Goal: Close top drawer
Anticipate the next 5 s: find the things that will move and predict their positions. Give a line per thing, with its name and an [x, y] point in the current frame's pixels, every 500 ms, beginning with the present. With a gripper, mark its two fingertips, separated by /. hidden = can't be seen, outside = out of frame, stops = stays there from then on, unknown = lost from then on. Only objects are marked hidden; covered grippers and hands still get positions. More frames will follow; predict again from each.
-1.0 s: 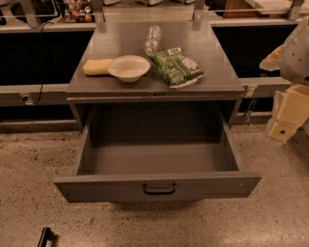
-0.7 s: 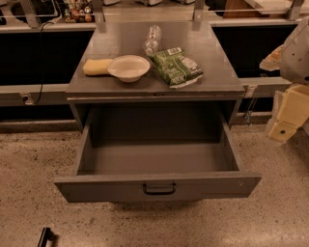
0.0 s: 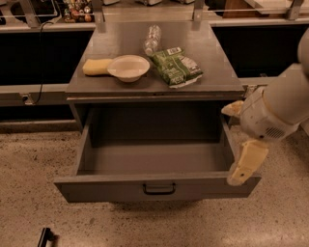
gray drawer with black handle: [157, 153] [157, 153] [157, 153] [157, 153] [157, 153] [157, 153] [157, 153] [157, 151] [157, 144] [157, 133] [156, 126]
robot gripper with yellow fingers: [223, 111]/[233, 182] [219, 117]/[227, 188] [215, 147]/[221, 200] [211, 179]/[212, 202] [206, 190]/[206, 197] [199, 197]/[199, 201] [190, 199]/[190, 203] [188, 192]/[188, 195] [189, 181]/[189, 185] [193, 165]/[193, 168] [194, 154]/[194, 157]

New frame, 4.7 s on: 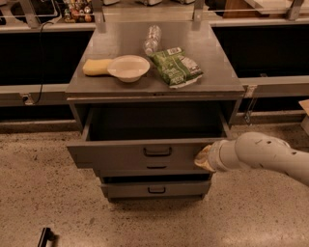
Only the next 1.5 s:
gray drawer with black handle: [156, 130] [156, 124] [156, 119] [155, 115]
robot gripper with yellow fingers: [195, 159]/[195, 163] [194, 151]/[194, 154] [193, 142]/[193, 146] [192, 137]/[192, 140]

